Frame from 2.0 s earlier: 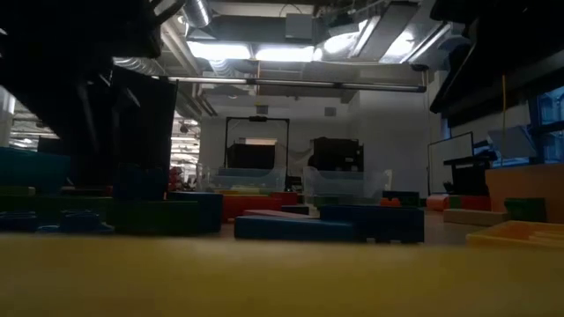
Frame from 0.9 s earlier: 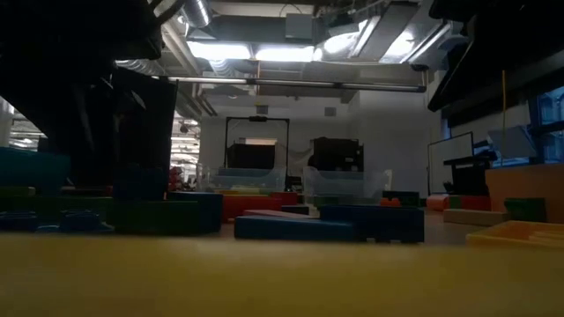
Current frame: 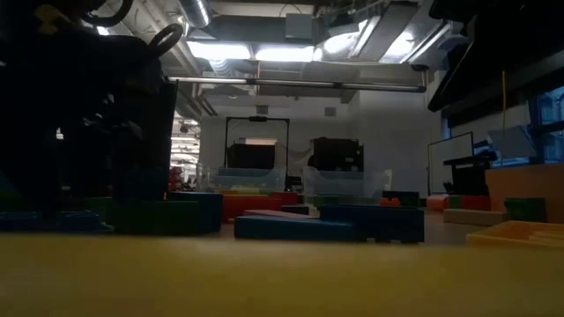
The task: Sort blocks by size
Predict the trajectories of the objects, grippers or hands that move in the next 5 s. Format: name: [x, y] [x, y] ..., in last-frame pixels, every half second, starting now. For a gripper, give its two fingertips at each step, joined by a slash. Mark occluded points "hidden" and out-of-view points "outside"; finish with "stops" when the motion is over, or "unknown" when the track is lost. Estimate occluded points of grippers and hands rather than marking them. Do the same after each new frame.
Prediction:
long green block: [55, 210] [53, 162] hidden hidden hidden hidden hidden hidden hidden hidden hidden
long blue block: [372, 224] [372, 224] [372, 224] [372, 224] [372, 224] [372, 224] [372, 224] [372, 224] [372, 224] [373, 223] [350, 181]
robot's left gripper: [98, 217]/[58, 218] [81, 124]/[54, 109] outside outside outside outside outside [215, 53]/[205, 33] [230, 55]/[228, 34] [231, 54]/[230, 32] [234, 51]/[229, 33]
robot's right gripper: [442, 98]/[431, 108] [437, 94]/[427, 105] [395, 83]/[387, 109] [377, 141]/[363, 164] [380, 147]/[364, 169] [393, 139]/[378, 160] [399, 144]/[384, 162] [381, 135]/[380, 159] [370, 192]/[373, 200] [360, 225]/[366, 222] [349, 198]/[353, 200]

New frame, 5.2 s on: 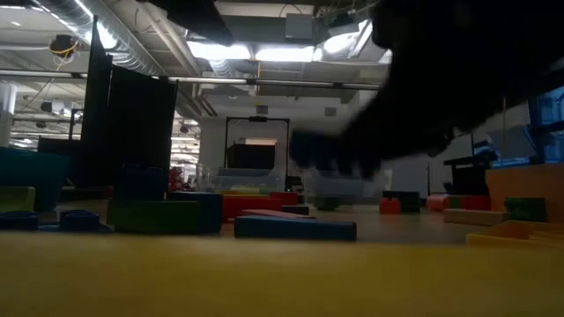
long blue block: [334, 153] [263, 62] [180, 57] [97, 52] [31, 48] hidden hidden hidden hidden hidden hidden
small blue block: [140, 183] [140, 183] [140, 183] [140, 183] [140, 183] [140, 183] [140, 183] [140, 183] [140, 183] [140, 183] [150, 168]
robot's left gripper: [231, 42]/[208, 28] [255, 56]/[209, 74] [282, 65]/[258, 80] [238, 67]/[221, 73] outside outside outside outside [126, 101]/[124, 78] [133, 155]/[124, 147] [139, 183]/[134, 181]
robot's right gripper: [322, 144]/[329, 156] [262, 44]/[270, 80] [258, 34]/[266, 74] [258, 33]/[267, 78] [275, 78]/[285, 118] [277, 83]/[287, 121] [278, 85]/[287, 123] [278, 85]/[287, 123] [277, 84]/[287, 122] [281, 91]/[290, 128] [281, 92]/[291, 129]

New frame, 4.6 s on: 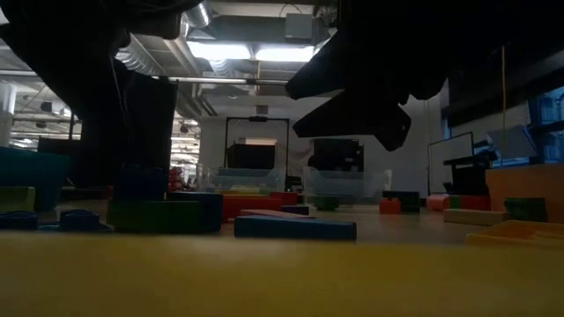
small blue block: [140, 183] [153, 165] [166, 146] [189, 122] [252, 78] [267, 63] [265, 59] [340, 47] [434, 32] [520, 18] hidden
robot's left gripper: [134, 159]/[126, 152] [142, 189]/[137, 189] [146, 192]/[140, 195] [217, 122]/[212, 114] [262, 84]/[261, 75] [269, 75]/[270, 65] [269, 75]/[268, 64] [256, 90]/[255, 75] [231, 115]/[220, 109] [233, 115]/[222, 109] [235, 115]/[224, 111]
robot's right gripper: [281, 92]/[290, 128] [281, 92]/[291, 128] [279, 89]/[289, 126] [257, 65]/[275, 110] [243, 28]/[257, 85] [243, 28]/[259, 87] [248, 46]/[254, 70] [278, 110]/[286, 128] [442, 98]/[446, 116] outside outside

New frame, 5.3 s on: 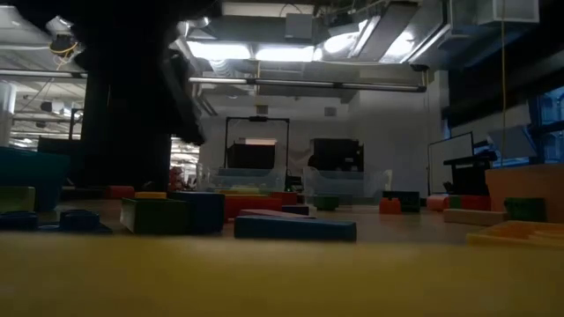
long green block: [155, 216] [155, 216] [155, 216] [154, 216] [137, 193] [99, 95] hidden hidden hidden hidden hidden
robot's left gripper: [198, 146]/[186, 147] [173, 163]/[126, 176] [170, 175]/[121, 181] [172, 216]/[124, 229] [150, 224]/[120, 231] [79, 106]/[42, 95] outside outside outside outside outside
robot's right gripper: outside outside outside outside outside [420, 29]/[406, 65] [297, 76]/[284, 87] [251, 116]/[241, 114] [200, 150]/[188, 138] [220, 174]/[199, 161] [197, 207]/[180, 190]

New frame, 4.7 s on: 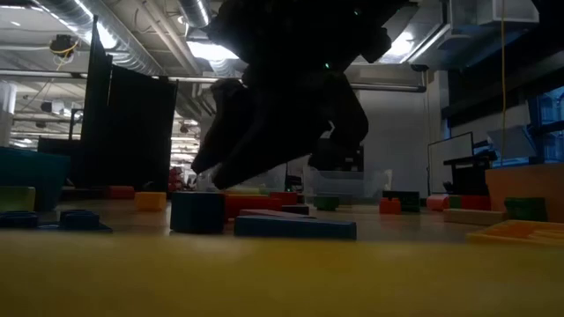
small blue block: [197, 212] [197, 212] [197, 208] [304, 170] [411, 133] [488, 113] [555, 123] hidden hidden hidden hidden
robot's left gripper: outside outside outside [54, 40]/[44, 34] [131, 73]/[117, 80] [129, 135]/[110, 146] [147, 154]/[126, 158] [224, 160]/[215, 160] [234, 187]/[231, 190] [241, 191]/[240, 195] [234, 216]/[231, 224]
robot's right gripper: [207, 182]/[189, 167] [204, 224]/[186, 205] [199, 215]/[190, 205] [335, 170]/[317, 171] [434, 128]/[414, 130] [535, 112]/[515, 109] outside outside outside outside outside

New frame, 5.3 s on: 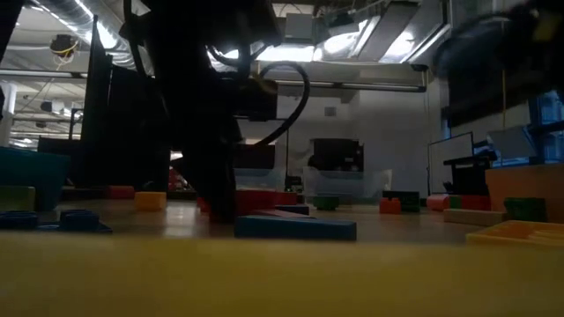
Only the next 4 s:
long red block: [242, 204] [206, 112] hidden hidden hidden hidden hidden hidden hidden
large yellow block: [524, 240] [524, 240] [524, 240] [524, 240] [524, 240] [519, 240] [476, 220] [304, 75] [273, 37]
robot's left gripper: [233, 217]/[230, 221] [188, 127]/[181, 124] outside outside outside outside outside [187, 44]/[186, 13] [254, 43]/[257, 11]
robot's right gripper: outside [506, 49]/[471, 86] [518, 140]/[435, 159] outside/[456, 171] outside/[478, 211] outside/[489, 258] [513, 243]/[441, 222] [317, 83]/[301, 70] [296, 56]/[285, 40]

